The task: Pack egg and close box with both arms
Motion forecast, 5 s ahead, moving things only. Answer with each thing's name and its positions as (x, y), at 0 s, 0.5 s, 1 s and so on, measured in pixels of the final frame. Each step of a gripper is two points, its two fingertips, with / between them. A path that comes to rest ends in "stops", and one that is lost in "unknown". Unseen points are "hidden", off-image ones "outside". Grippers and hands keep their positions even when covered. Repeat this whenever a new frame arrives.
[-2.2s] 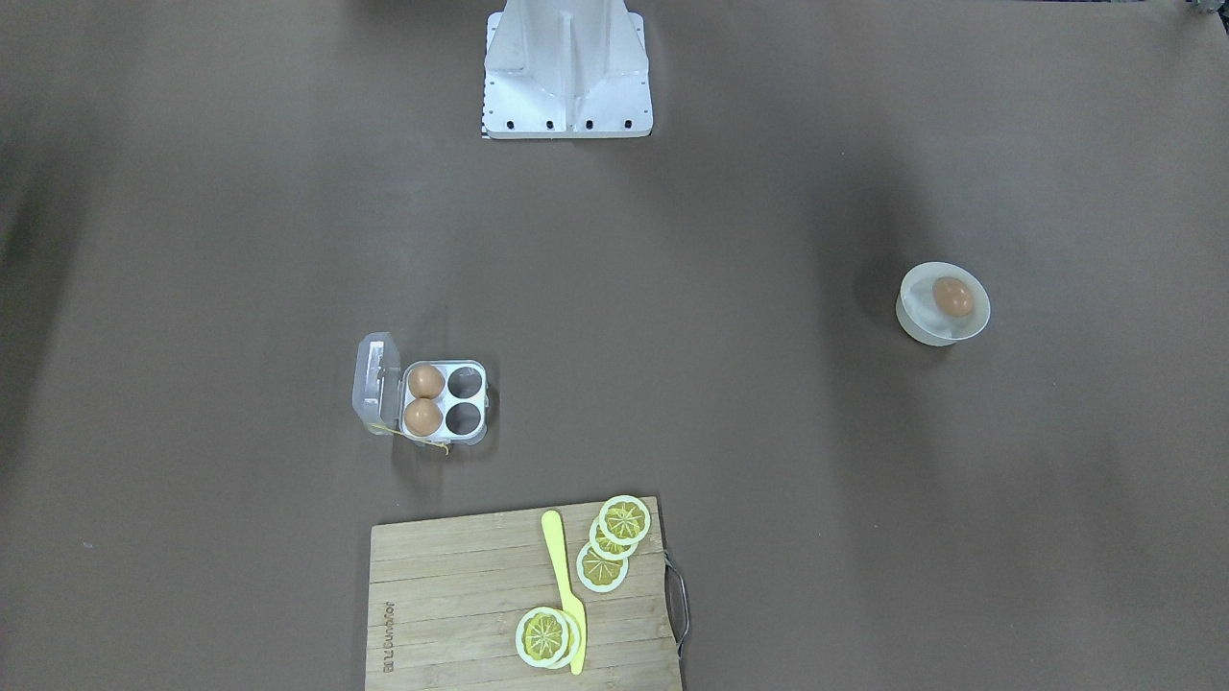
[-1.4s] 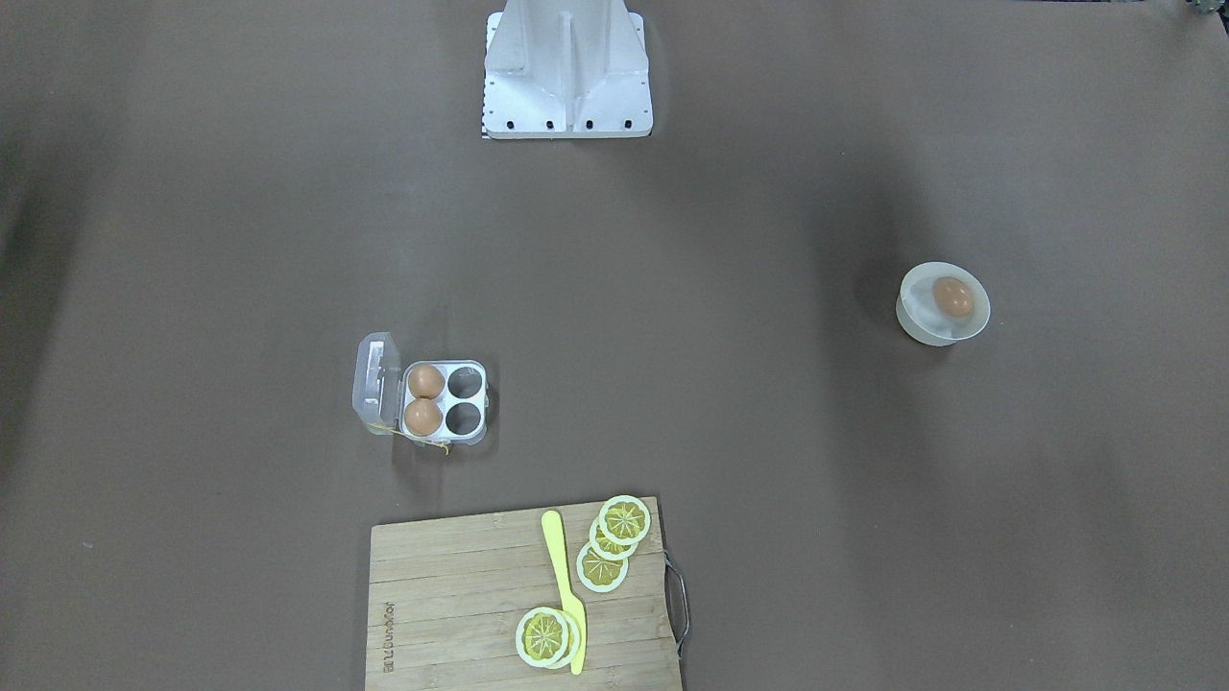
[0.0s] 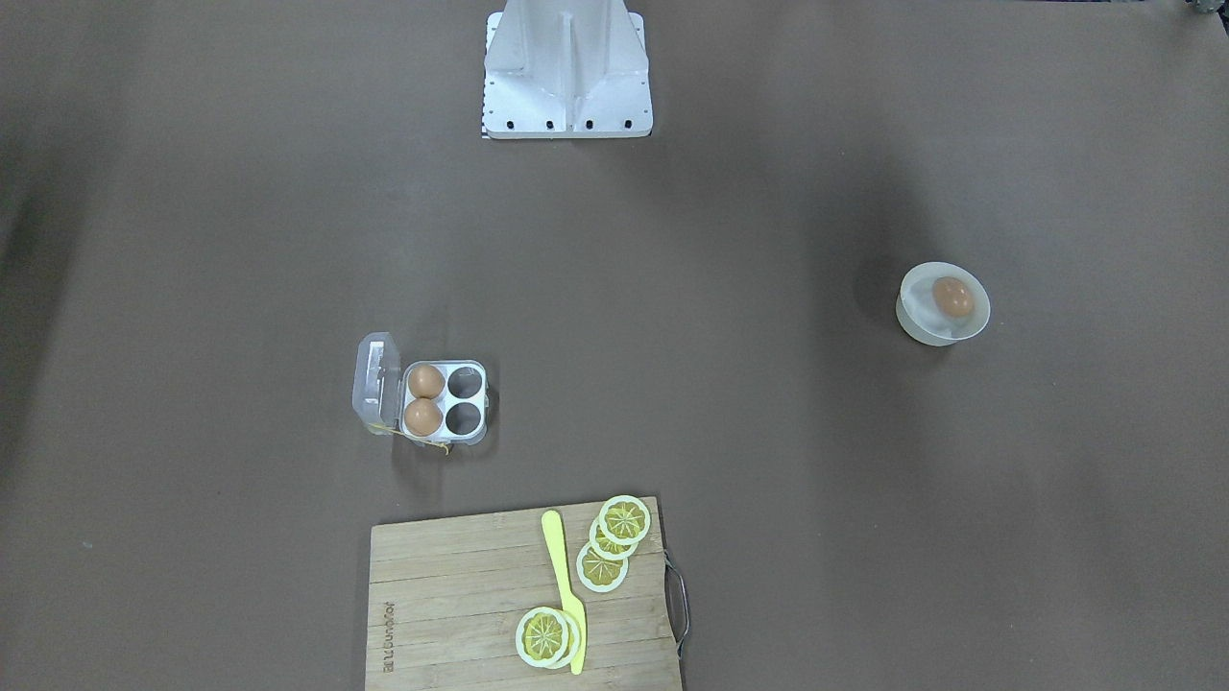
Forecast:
robot's left gripper: outside outside (1155, 343)/(1074, 335) (1075, 344)/(1003, 344) (1034, 329)/(972, 334) (999, 322)/(943, 329) (986, 314)/(935, 320) (976, 304)/(928, 309) stops

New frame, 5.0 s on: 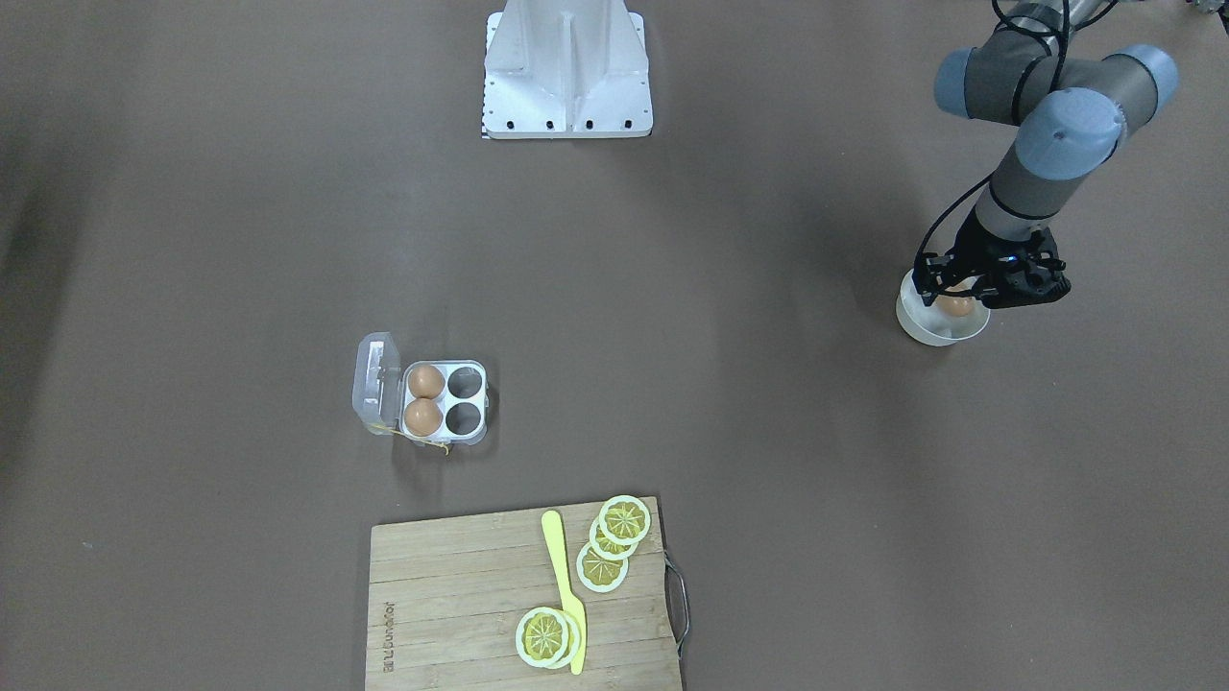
brown egg: (954, 299) (952, 299) (950, 298) (947, 297) (945, 296) (943, 296) (941, 295) (942, 294) (921, 301) (878, 316) (833, 330)
robot's left gripper: (973, 295)/(926, 301) (971, 295)/(924, 301) (968, 295)/(921, 300) (964, 294)/(917, 300) (960, 295)/(916, 300) (959, 295)/(915, 300) (954, 296)/(916, 300) (952, 297)/(920, 301) (964, 286)/(931, 289) (978, 288)/(943, 290) (847, 336)/(810, 335)

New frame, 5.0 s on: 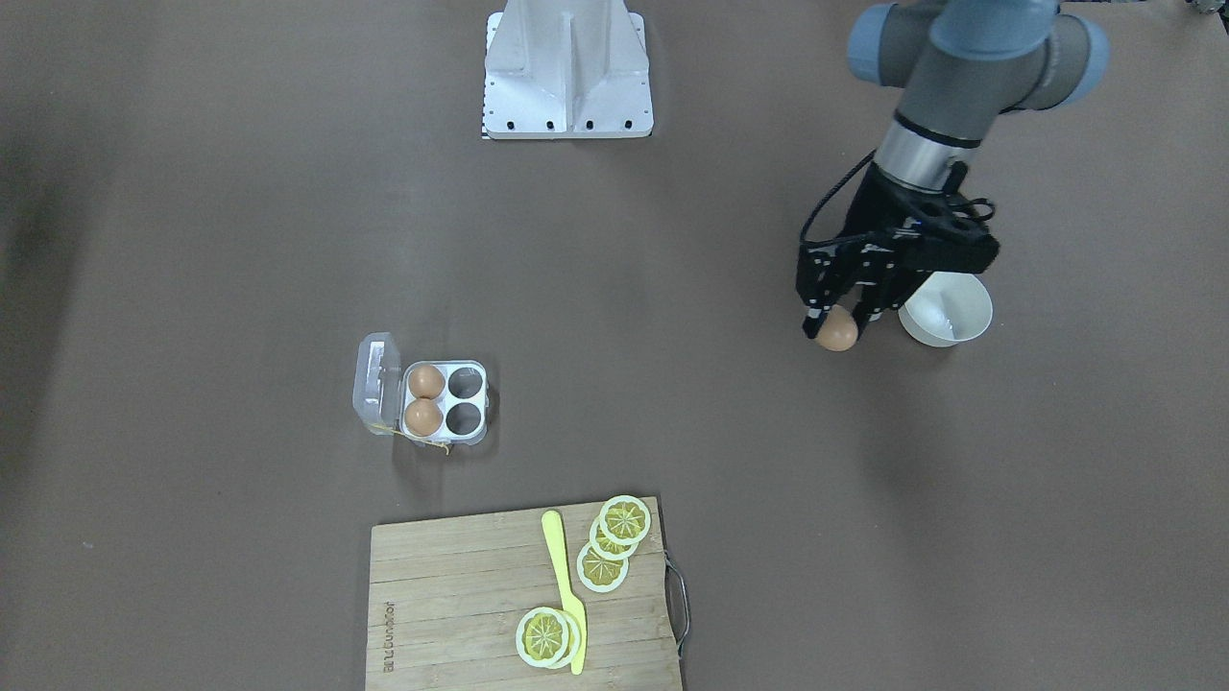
brown egg: (835, 330) (636, 353) (569, 361) (518, 368) (471, 375) (463, 382) stops
robot's left gripper: (850, 336)/(813, 334) (647, 362)/(611, 359) (523, 370)/(485, 366) (487, 375)/(449, 372) (490, 383)/(453, 381) (481, 390)/(443, 389) (497, 391)/(436, 388) (496, 387)/(420, 380) (576, 393)/(499, 385) (708, 388)/(631, 383) (806, 395)/(730, 393)

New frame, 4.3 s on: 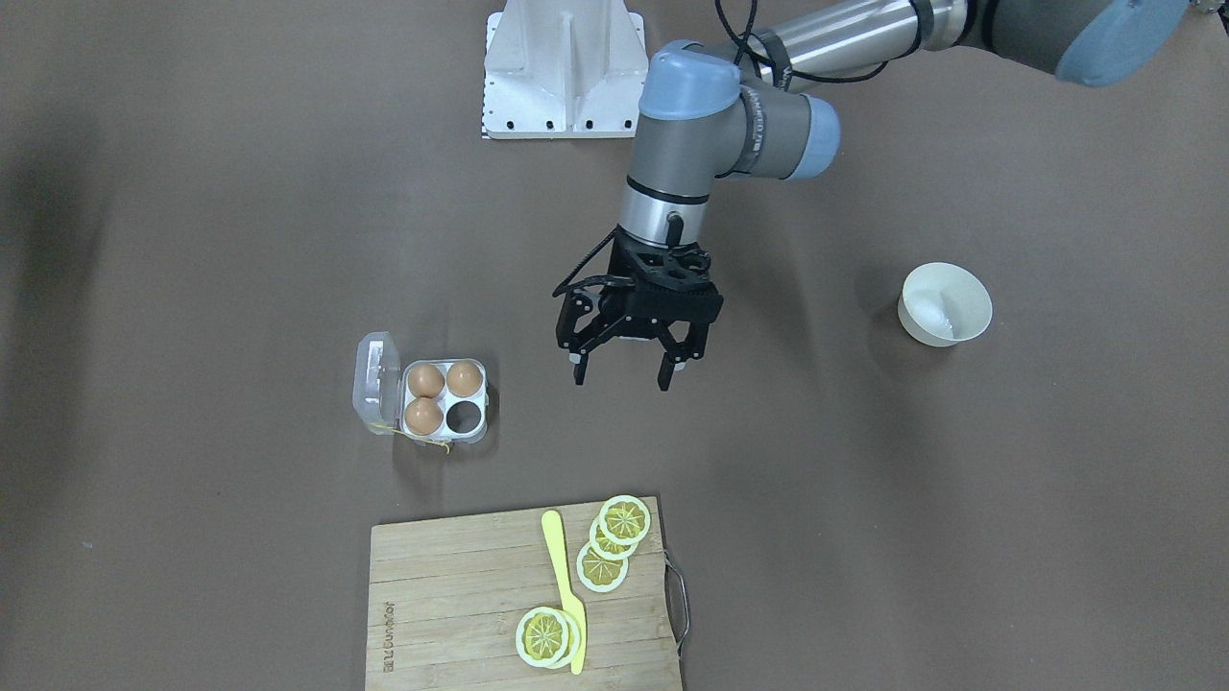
clear plastic egg box lid: (376, 382) (376, 382) (376, 382) (381, 383) (402, 387) (423, 392) (440, 395) stops
robot's left gripper: (656, 388)/(579, 382) (775, 392)/(699, 389) (841, 400)/(764, 398) (861, 403)/(785, 401) (863, 404)/(787, 403) (871, 406)/(796, 406) (886, 409)/(811, 411) (949, 413)/(874, 413) (1107, 402)/(1028, 399) outside/(1170, 351) outside
robot's right gripper: outside outside (76, 346)/(76, 346) (219, 371)/(219, 371) (316, 372)/(316, 372) (389, 369)/(389, 369) (504, 375)/(504, 375) (579, 354)/(567, 355) (541, 320)/(467, 325) (251, 290)/(157, 298) outside

